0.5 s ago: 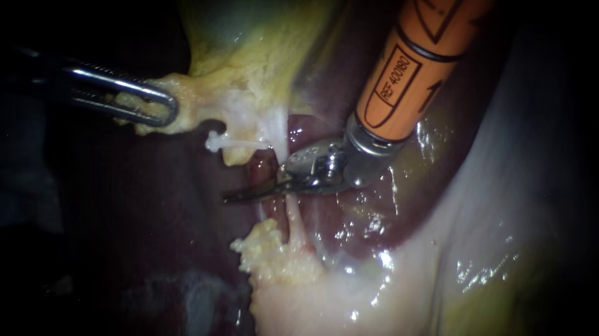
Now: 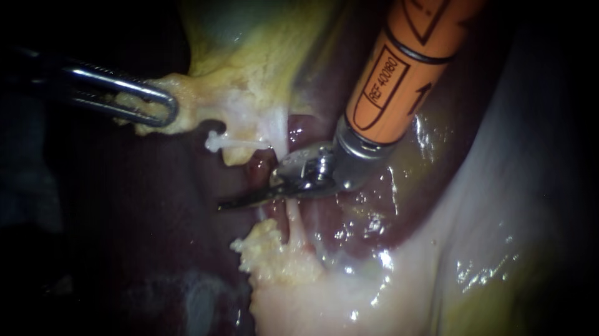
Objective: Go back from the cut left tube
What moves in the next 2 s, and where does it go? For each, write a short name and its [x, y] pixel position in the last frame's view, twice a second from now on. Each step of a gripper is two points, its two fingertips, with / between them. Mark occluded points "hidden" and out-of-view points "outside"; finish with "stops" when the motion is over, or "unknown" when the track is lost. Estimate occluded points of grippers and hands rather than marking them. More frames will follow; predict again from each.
yellow-green gallbladder: [255, 62] [255, 62] [255, 62] [256, 60] [267, 63]
left gripper: [176, 110]/[169, 116] [176, 110]/[169, 116] [174, 107]/[168, 114] [174, 105]/[168, 111] [211, 108]/[203, 115]
right gripper: [217, 204]/[218, 208] [219, 199]/[222, 236] [281, 202]/[290, 246] [351, 164]/[361, 216] [355, 168]/[367, 221]

